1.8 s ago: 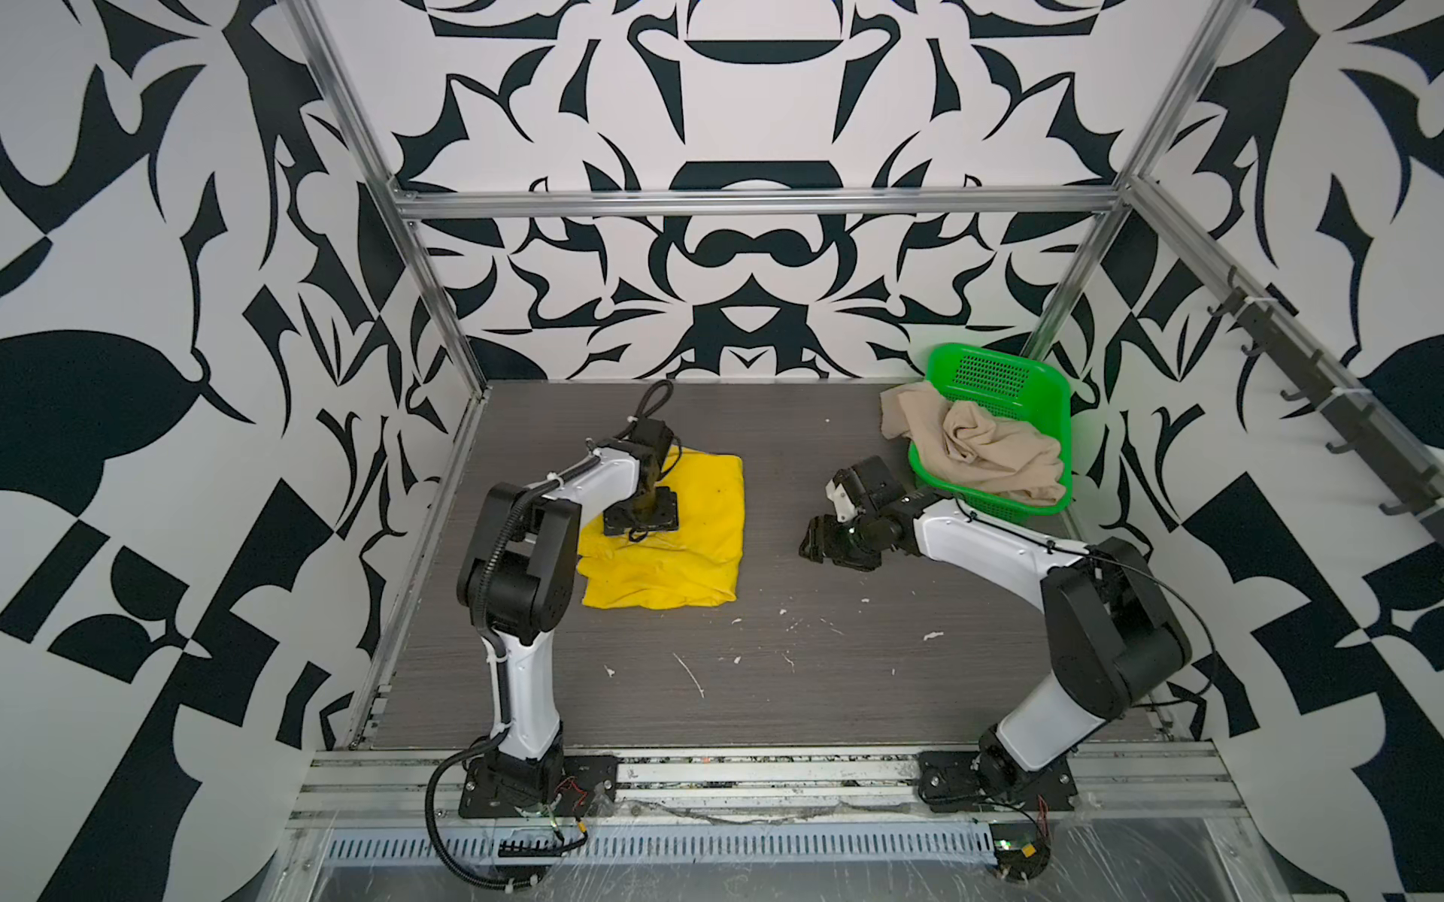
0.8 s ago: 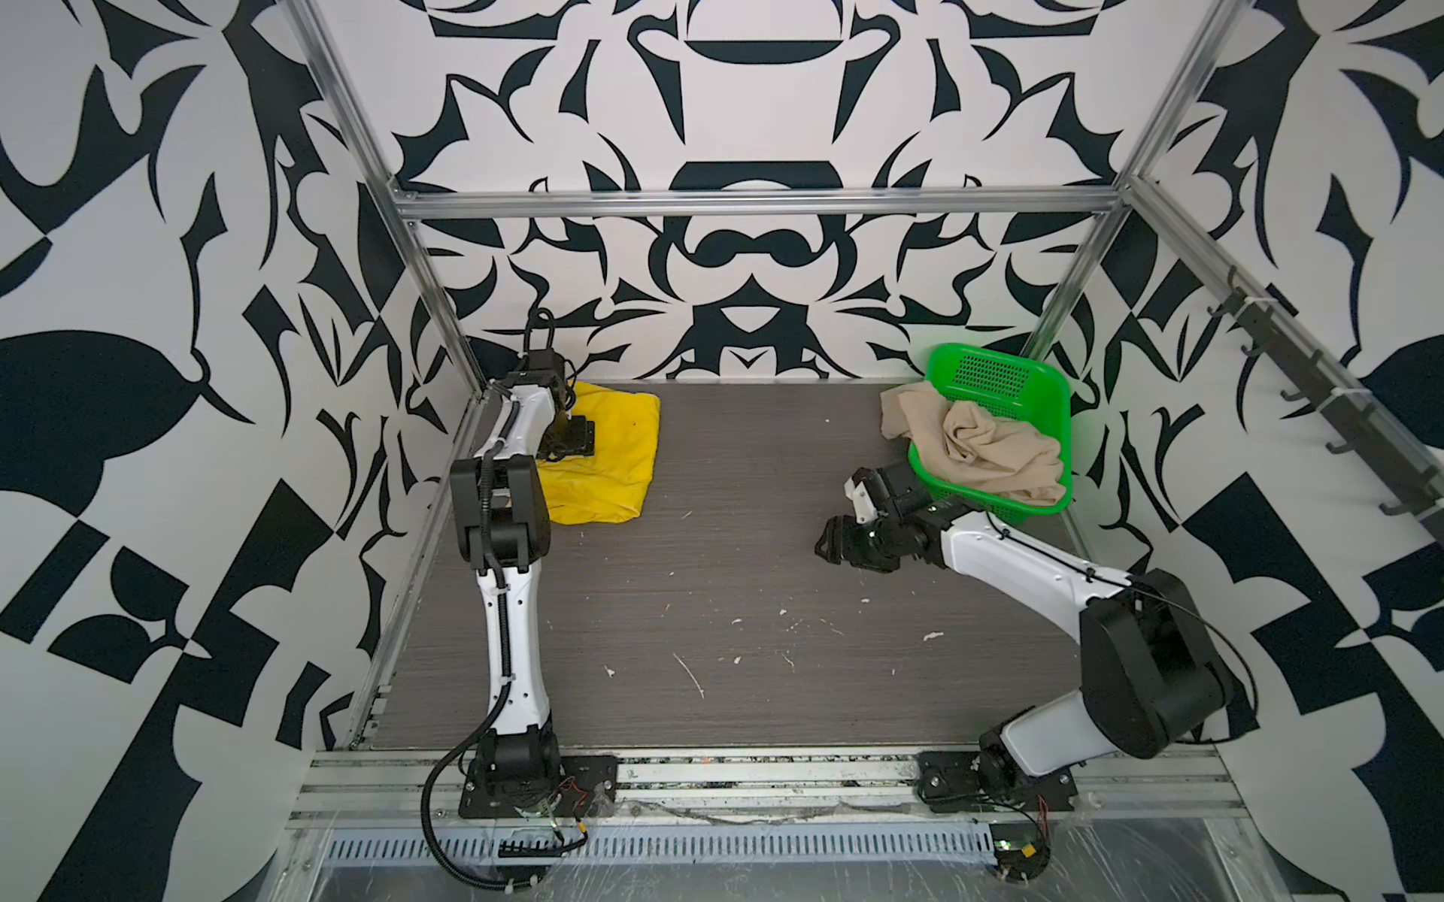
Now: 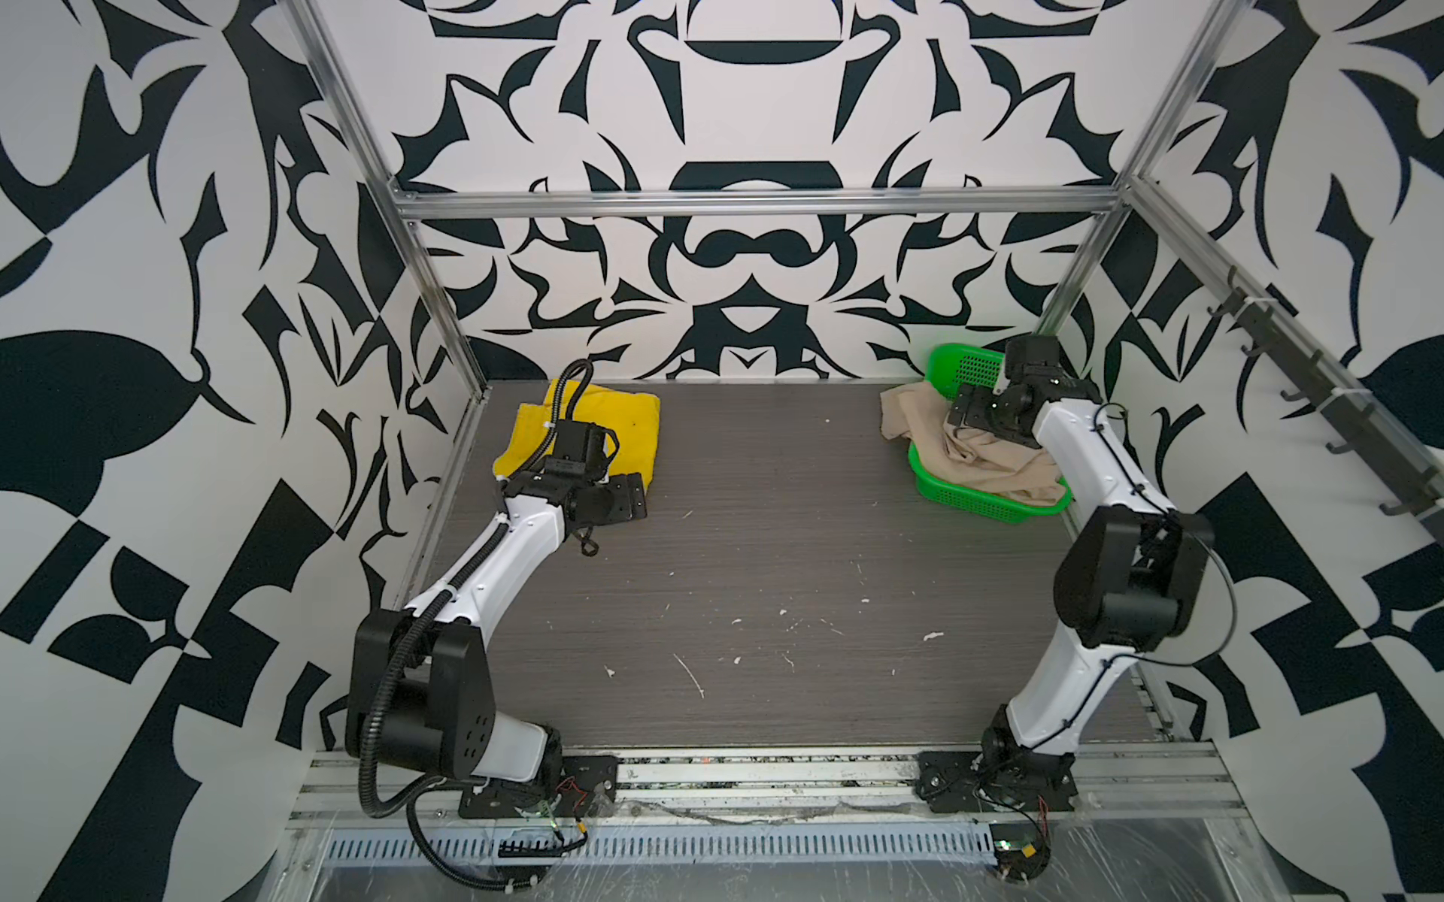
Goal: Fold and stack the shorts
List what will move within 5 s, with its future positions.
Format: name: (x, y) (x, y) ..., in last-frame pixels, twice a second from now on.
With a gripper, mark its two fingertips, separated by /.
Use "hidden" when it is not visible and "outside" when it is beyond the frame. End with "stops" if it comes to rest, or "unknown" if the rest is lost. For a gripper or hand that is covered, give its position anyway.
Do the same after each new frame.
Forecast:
beige drawstring shorts: (975, 444) (968, 442) (979, 427) (954, 388) (833, 440) (745, 524) (737, 552) stops
robot's left gripper: (595, 508)/(643, 499) (602, 502)/(648, 489) (594, 484)/(641, 471) (590, 450)/(637, 444) (604, 451)/(651, 458) (602, 484)/(648, 490) (657, 552)/(695, 563) (645, 600)/(686, 600) (657, 614)/(687, 612) (662, 611)/(686, 610) (669, 561)/(670, 561)
robot's right gripper: (955, 412)/(1012, 428) (960, 444)/(973, 446) (1013, 382)/(1015, 382) (998, 285)/(1000, 285) (870, 284)/(871, 284) (786, 435)/(828, 441) (833, 480)/(884, 483) (809, 578)/(850, 593) (803, 582)/(830, 597) (808, 587)/(824, 596) (830, 537)/(831, 537)

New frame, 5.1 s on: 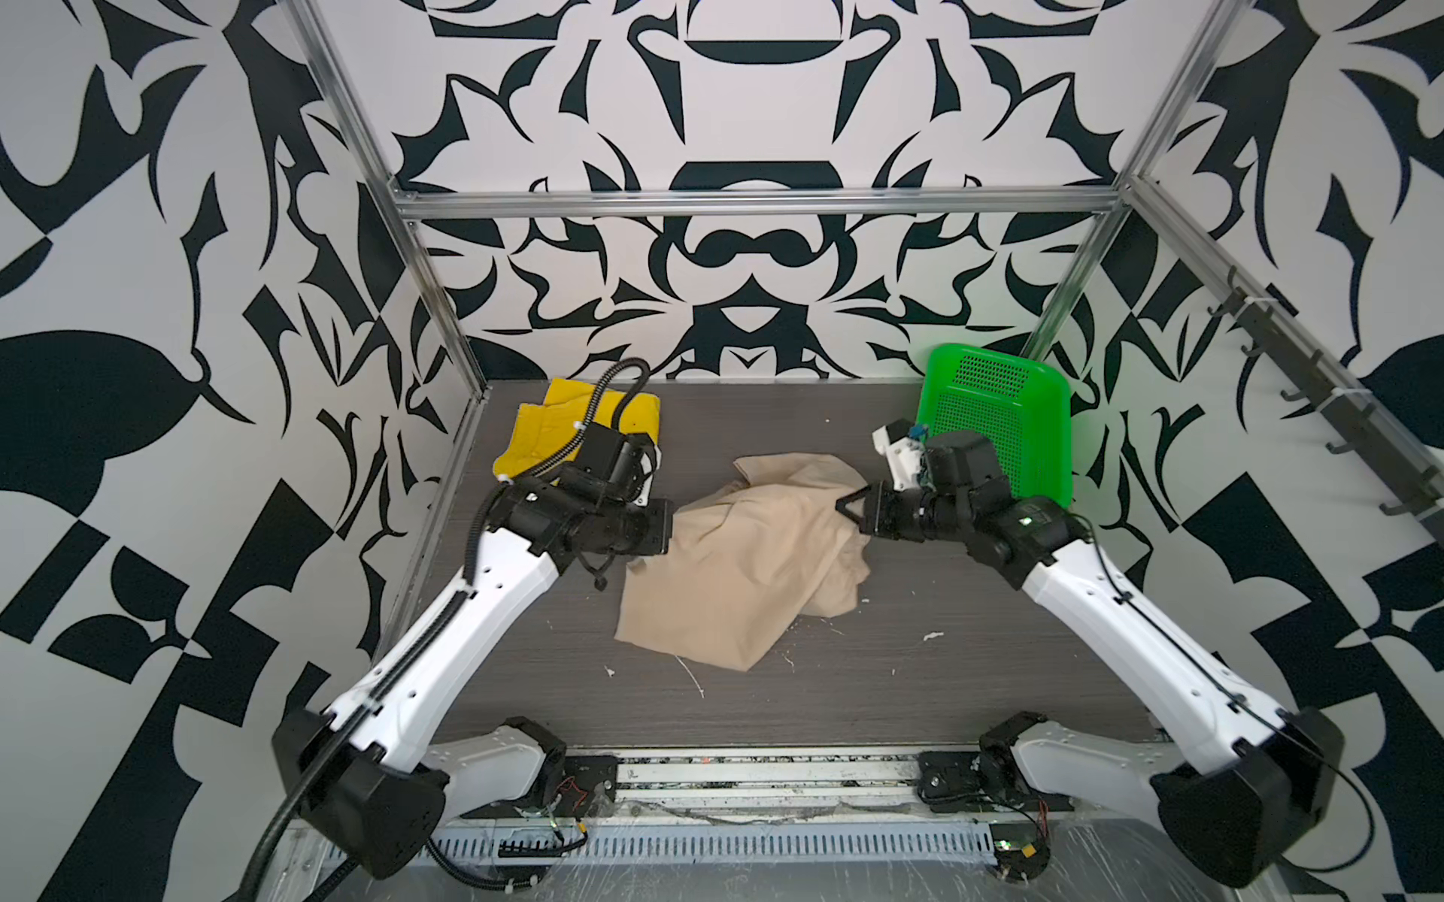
beige drawstring shorts: (747, 559) (772, 530) (742, 557) (724, 573) (724, 573) (719, 571) (707, 565) (702, 564) (699, 570) (697, 573) (739, 558)
robot's left gripper: (665, 532)/(666, 532) (626, 472)/(630, 473) (622, 483)/(660, 489) (786, 532)/(813, 563) (835, 566)/(863, 600) (820, 580)/(822, 582) (799, 521)/(800, 521) (786, 531)/(787, 531) (782, 516)/(782, 517) (775, 517)/(775, 518) (737, 502)/(758, 518)
robot's right gripper: (840, 506)/(841, 506) (842, 444)/(844, 444) (833, 477)/(863, 484) (907, 534)/(930, 556) (901, 545)/(923, 567) (900, 543)/(920, 566) (855, 528)/(875, 542) (835, 525)/(860, 524) (802, 538)/(828, 505) (773, 534)/(791, 490) (796, 470)/(797, 469)

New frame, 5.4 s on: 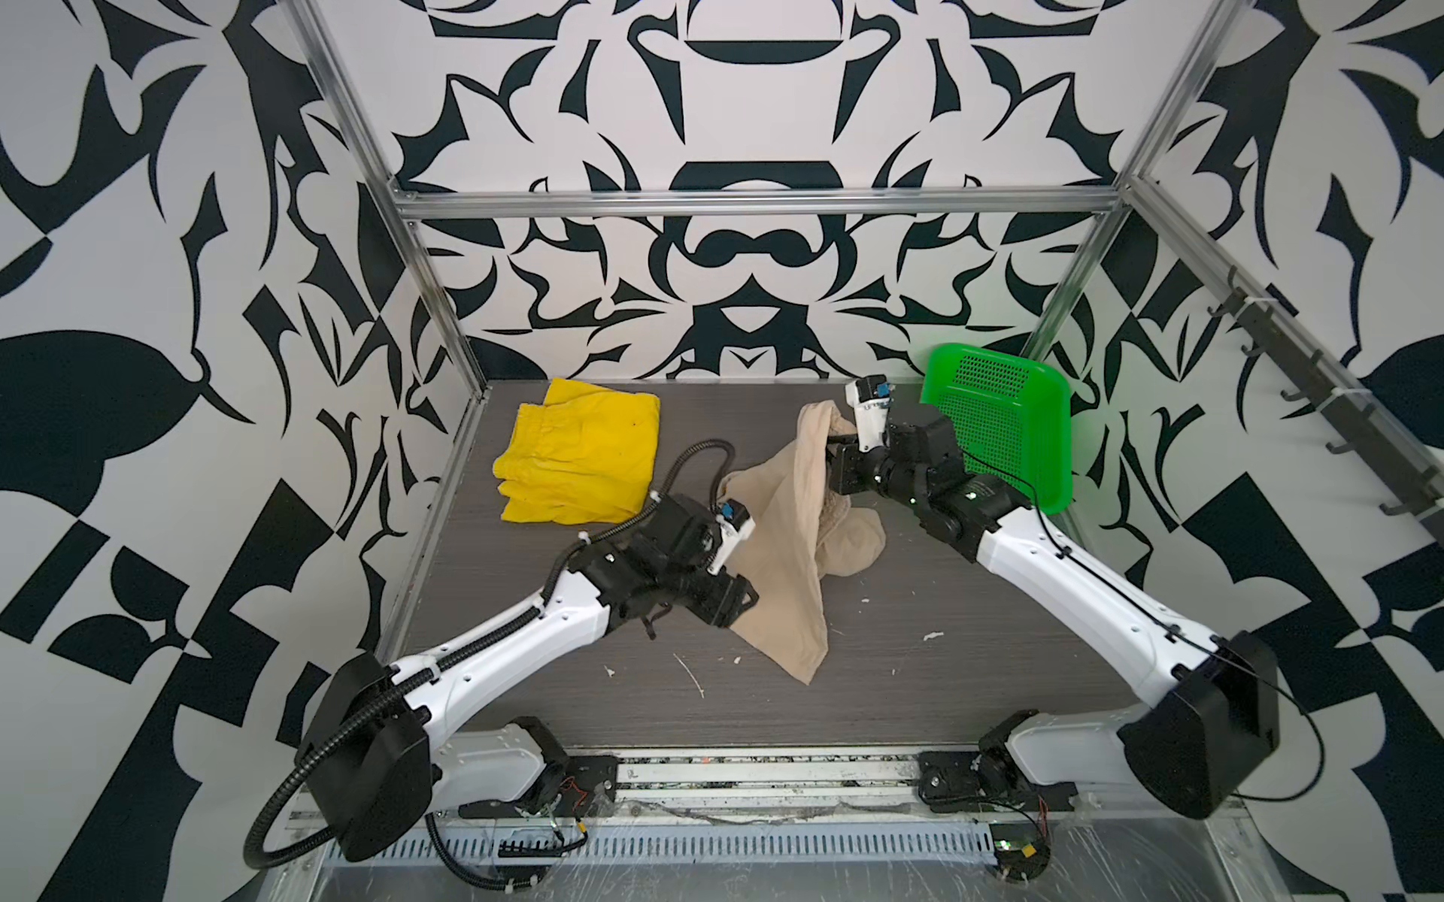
beige drawstring shorts: (785, 541) (778, 539) (776, 537) (778, 532) (789, 509) (770, 496) (718, 499) (721, 521) (752, 542) stops
robot's left gripper: (725, 579)/(755, 599) (772, 622)/(810, 643) (788, 648)/(823, 673) (791, 656)/(804, 664) (736, 573)/(738, 574) (557, 439)/(559, 440) (432, 340)/(435, 341) (522, 305)/(523, 306) (664, 362)/(669, 364) (668, 370)/(704, 391) (657, 400)/(696, 416)
robot's right gripper: (823, 447)/(824, 447) (826, 456)/(827, 456) (826, 454)/(828, 455) (825, 454)/(826, 455) (851, 433)/(853, 433) (865, 436)/(866, 435) (877, 438)/(878, 436) (840, 436)/(840, 436) (866, 478)/(871, 482) (894, 437)/(930, 452) (885, 443)/(930, 448)

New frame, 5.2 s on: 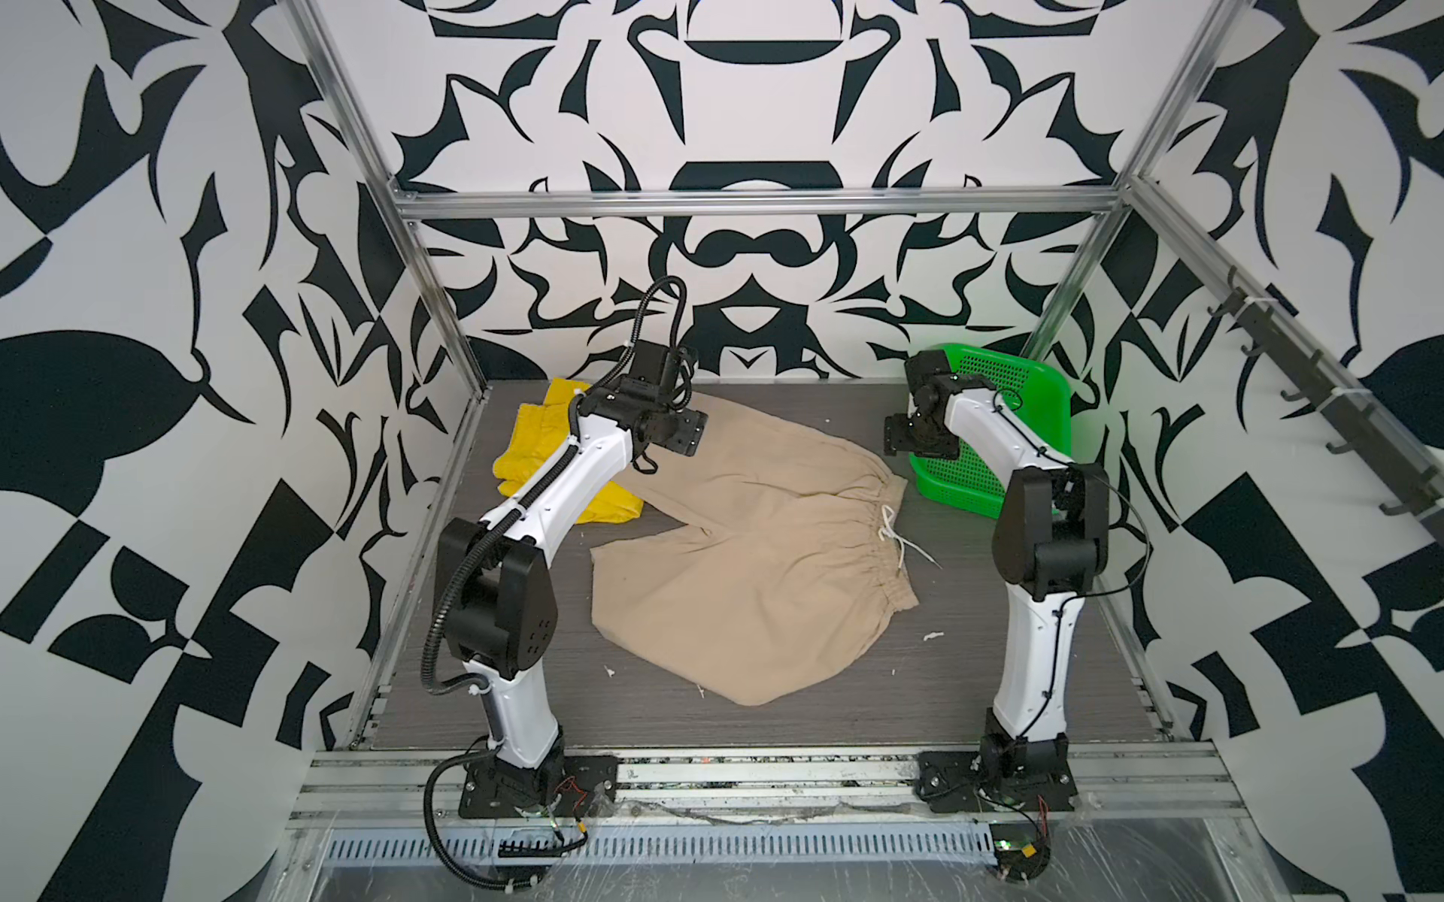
green plastic basket: (993, 431) (993, 431) (1000, 445) (990, 440) (969, 423) stops
robot's left gripper: (656, 415)/(696, 430) (660, 434)/(699, 446) (659, 492)/(697, 501) (675, 506)/(712, 514) (692, 515)/(729, 524) (700, 516)/(738, 522) (624, 586)/(665, 565) (585, 635)/(621, 597) (597, 631)/(629, 598) (605, 623)/(626, 603) (605, 573)/(610, 569)
robot's right gripper: (890, 449)/(932, 451) (891, 470)/(913, 469) (911, 487)/(922, 485) (913, 496)/(922, 493) (911, 484)/(918, 479) (909, 480)/(936, 464) (913, 498)/(951, 498) (887, 569)/(921, 584) (889, 589)/(922, 603) (895, 592)/(900, 594) (890, 583)/(892, 584)

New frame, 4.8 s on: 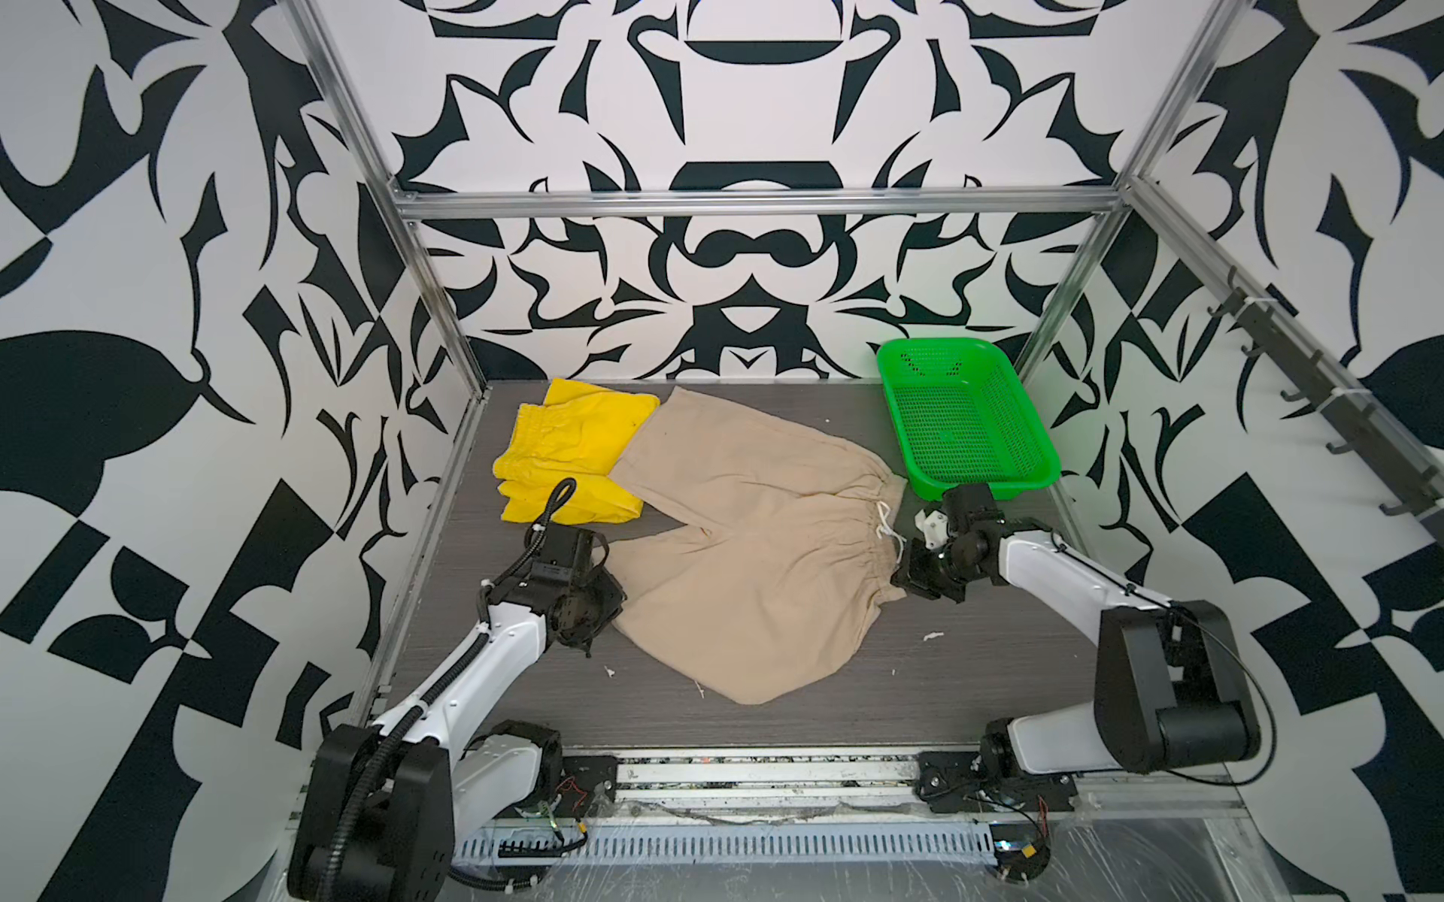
beige drawstring shorts: (756, 546) (751, 528) (751, 530) (751, 532) (751, 532) (751, 532) (747, 527) (738, 521) (727, 537) stops
robot's left gripper: (611, 609)/(617, 603) (614, 490)/(620, 488) (628, 494)/(665, 482) (588, 594)/(615, 565) (605, 608)/(618, 589) (614, 597)/(622, 585) (598, 574)/(599, 574) (520, 553)/(521, 553) (492, 589)/(493, 588) (524, 472)/(524, 472) (584, 404)/(584, 404)
robot's right gripper: (893, 583)/(894, 584) (890, 582)/(891, 583) (893, 586)/(895, 587) (889, 587)/(890, 587) (887, 585)/(888, 586) (886, 584)/(888, 585) (891, 577)/(892, 578) (892, 552)/(893, 553) (900, 617)/(901, 618) (892, 639)/(893, 640) (889, 620)/(890, 621)

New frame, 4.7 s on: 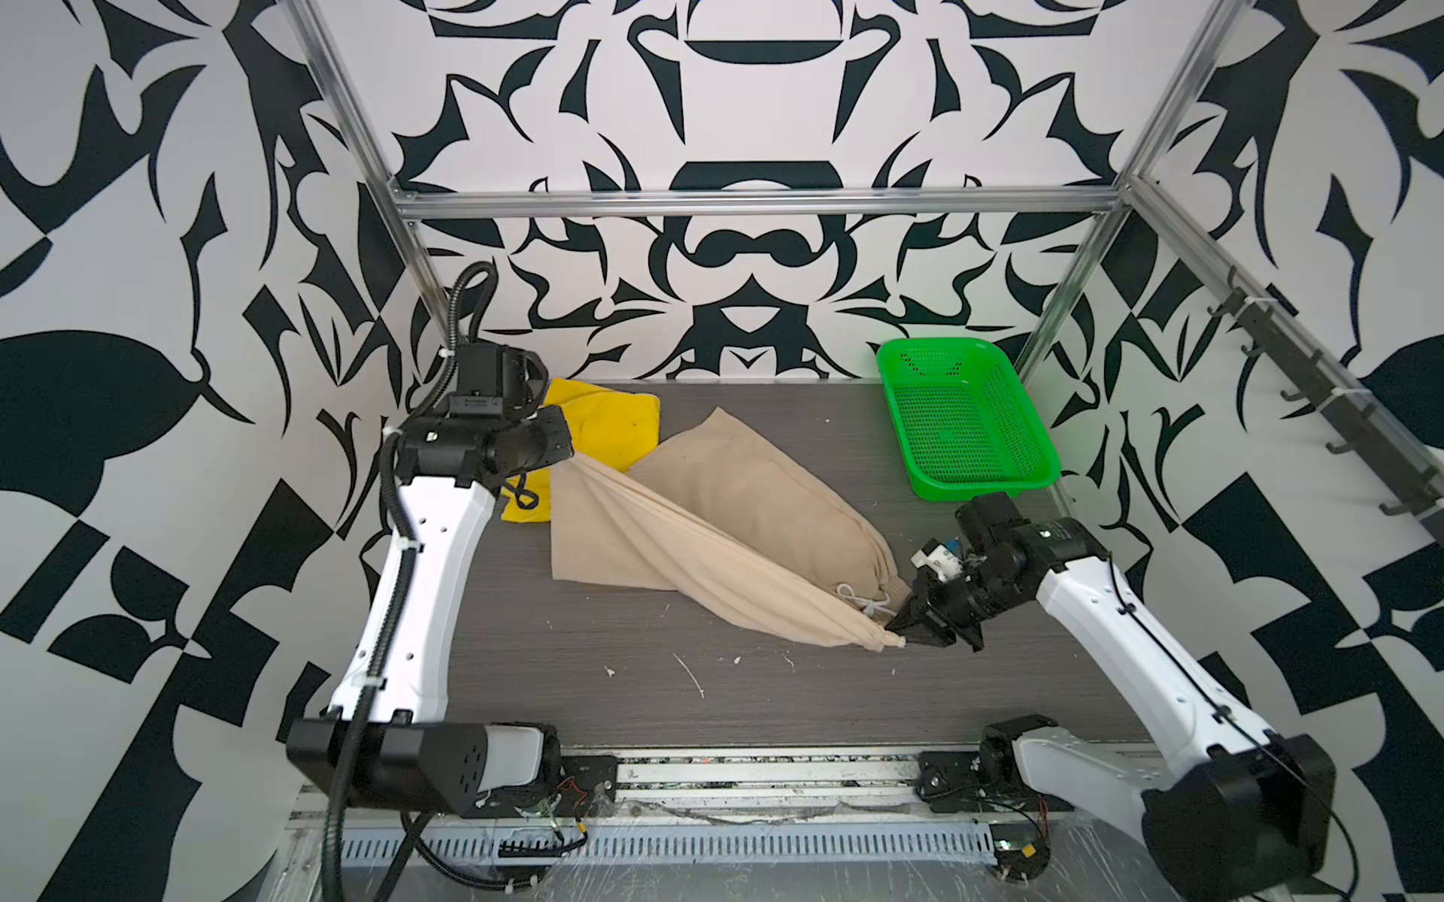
beige drawstring shorts: (720, 537) (733, 524) (748, 530) (753, 534) (756, 537) (782, 562) (792, 573) (792, 573) (790, 574) stops
robot's left gripper: (547, 439)/(547, 439) (615, 384)/(615, 384) (669, 383)/(684, 383) (648, 408)/(679, 405) (697, 514)/(723, 509) (703, 581)/(733, 573) (643, 564)/(674, 548) (627, 601)/(654, 588) (624, 599)/(625, 599) (590, 597)/(623, 585) (655, 488)/(681, 493)
robot's right gripper: (890, 635)/(891, 636) (891, 610)/(892, 612) (900, 593)/(904, 599) (902, 539)/(946, 575) (819, 588)/(866, 611) (884, 584)/(927, 618) (879, 564)/(924, 589) (873, 591)/(920, 618) (876, 598)/(925, 625) (871, 588)/(919, 614) (943, 547)/(982, 580)

